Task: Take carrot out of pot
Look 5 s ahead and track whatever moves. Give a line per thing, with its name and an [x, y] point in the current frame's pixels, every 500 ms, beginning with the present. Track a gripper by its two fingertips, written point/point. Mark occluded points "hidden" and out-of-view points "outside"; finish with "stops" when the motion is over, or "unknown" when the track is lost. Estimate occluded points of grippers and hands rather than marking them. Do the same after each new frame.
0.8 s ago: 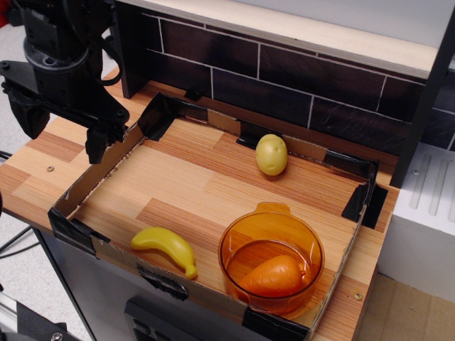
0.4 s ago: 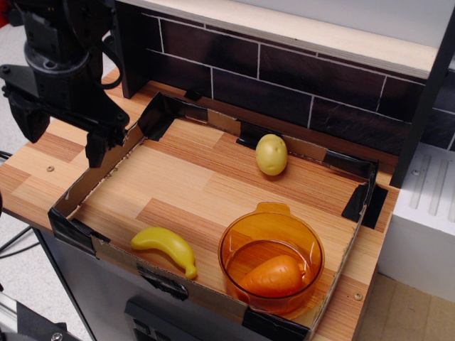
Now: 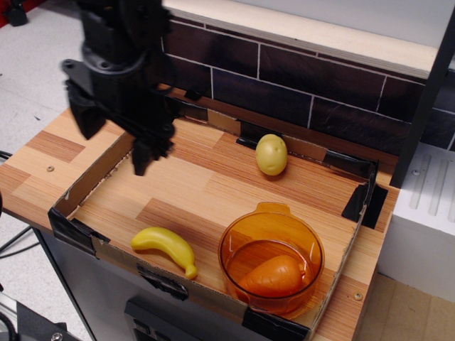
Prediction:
orange toy carrot: [274, 277] [274, 277] [274, 277] [274, 277] [272, 274] [269, 270] [267, 265] [246, 197] [203, 150] [177, 139] [171, 141]
black robot gripper: [87, 138]/[139, 174] [182, 155]/[221, 201] [236, 187]/[268, 239] [258, 220]/[287, 277] [254, 235]/[281, 292] [250, 248]/[276, 299] [253, 251]/[276, 296] [232, 186]/[257, 222] [187, 143]/[214, 171] [160, 135]/[187, 158] [149, 129]/[179, 151]

